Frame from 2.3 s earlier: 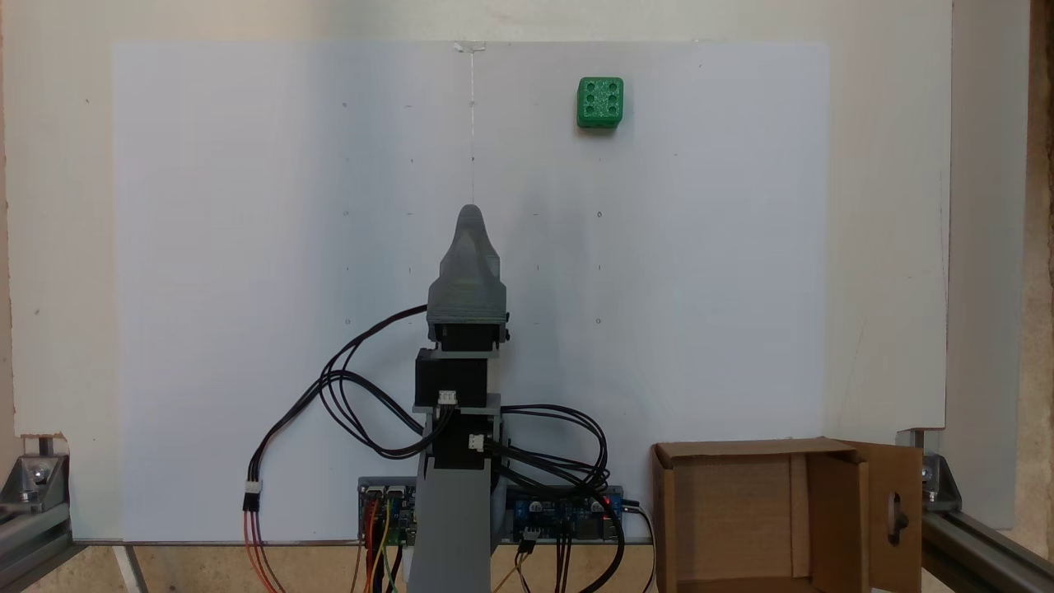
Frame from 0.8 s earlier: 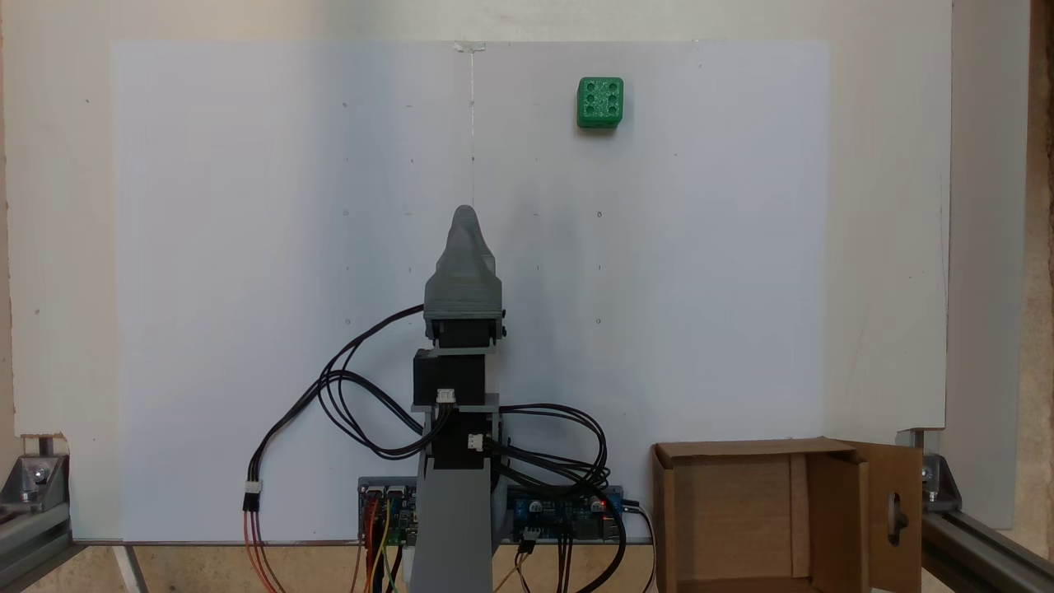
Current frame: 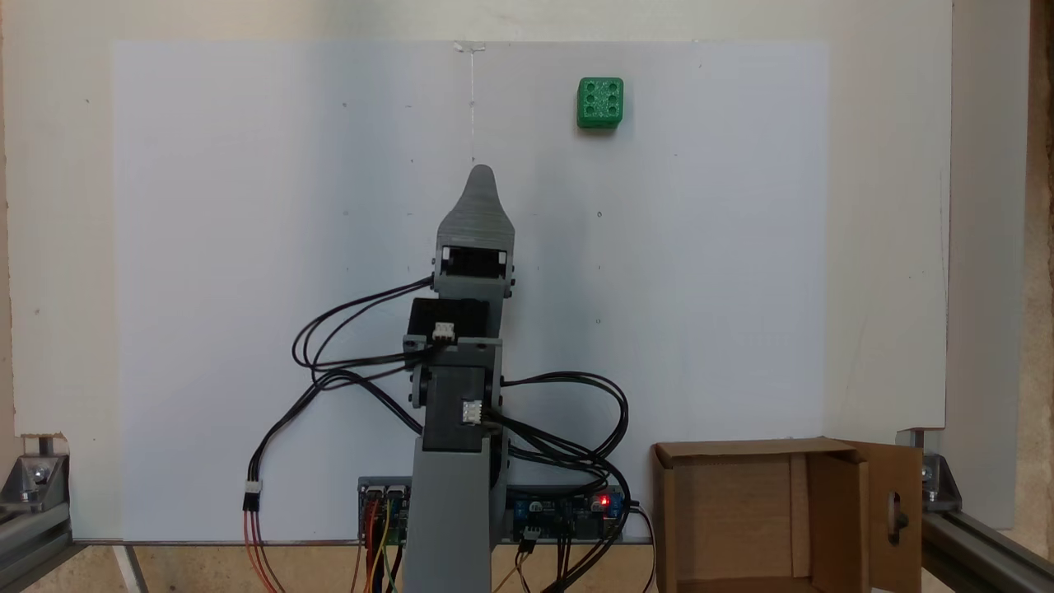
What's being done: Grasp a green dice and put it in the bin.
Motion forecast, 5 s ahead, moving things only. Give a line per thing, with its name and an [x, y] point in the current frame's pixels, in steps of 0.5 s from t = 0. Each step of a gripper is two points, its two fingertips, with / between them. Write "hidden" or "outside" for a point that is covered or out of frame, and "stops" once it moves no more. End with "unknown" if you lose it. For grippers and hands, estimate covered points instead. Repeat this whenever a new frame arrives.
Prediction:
gripper: [476, 162]/[471, 215] [535, 147]/[509, 215] [615, 81]/[577, 149] [594, 76]/[582, 151] [604, 49]/[592, 122] [604, 45]/[594, 115] [600, 50]/[594, 119] [605, 58]/[598, 124] [609, 46]/[601, 114] stops

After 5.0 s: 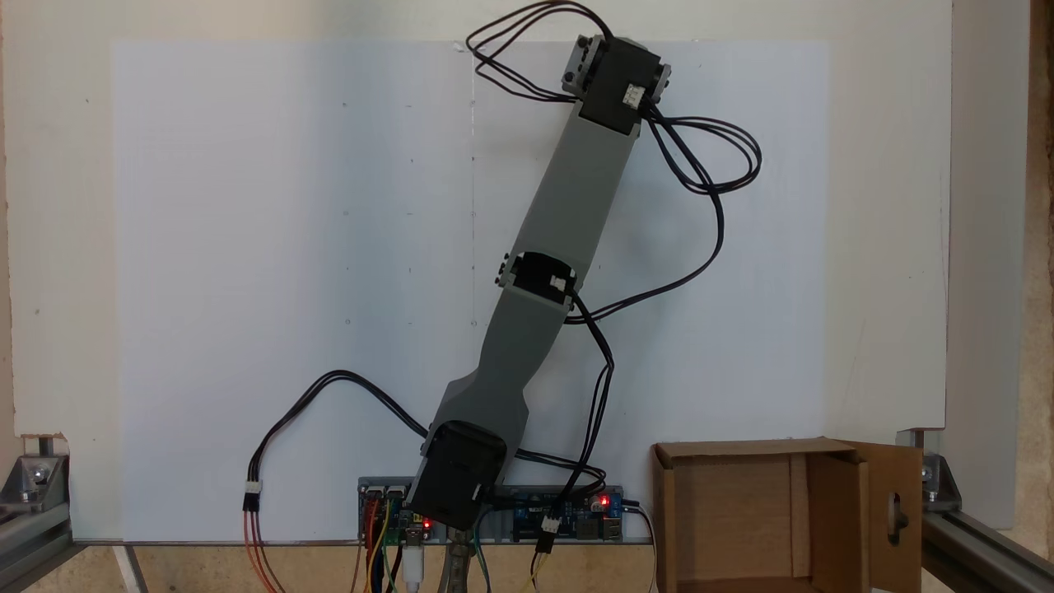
green dice: hidden hidden hidden hidden hidden hidden hidden hidden [765, 426] [778, 511] [774, 515]
gripper: [610, 44]/[601, 109] [609, 46]/[599, 110] [611, 50]/[601, 112] [612, 56]/[603, 114] [608, 83]/[603, 114] [609, 94]/[604, 126] [593, 120]/[586, 156] [697, 193]/[676, 227] [831, 434]/[790, 445] [815, 521]/[778, 525] [847, 515]/[784, 522]

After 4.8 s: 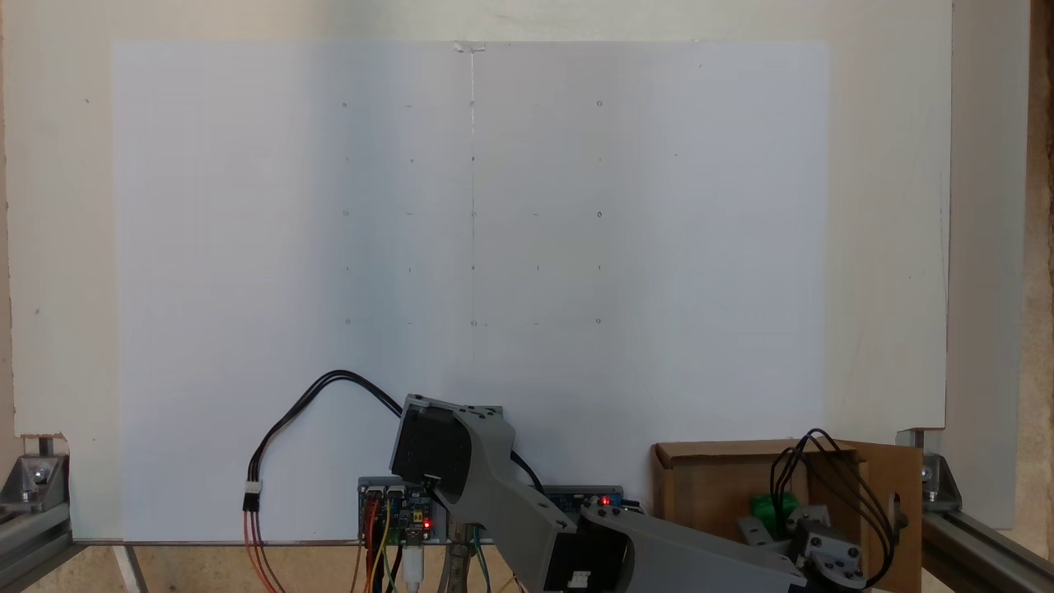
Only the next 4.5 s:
gripper: [819, 518]/[783, 522] [900, 531]/[819, 536] [948, 322]/[848, 341] [546, 18]/[532, 102] [466, 117]/[470, 177] [465, 142]/[470, 178] [463, 179]/[470, 191] [458, 250]/[466, 231] stops

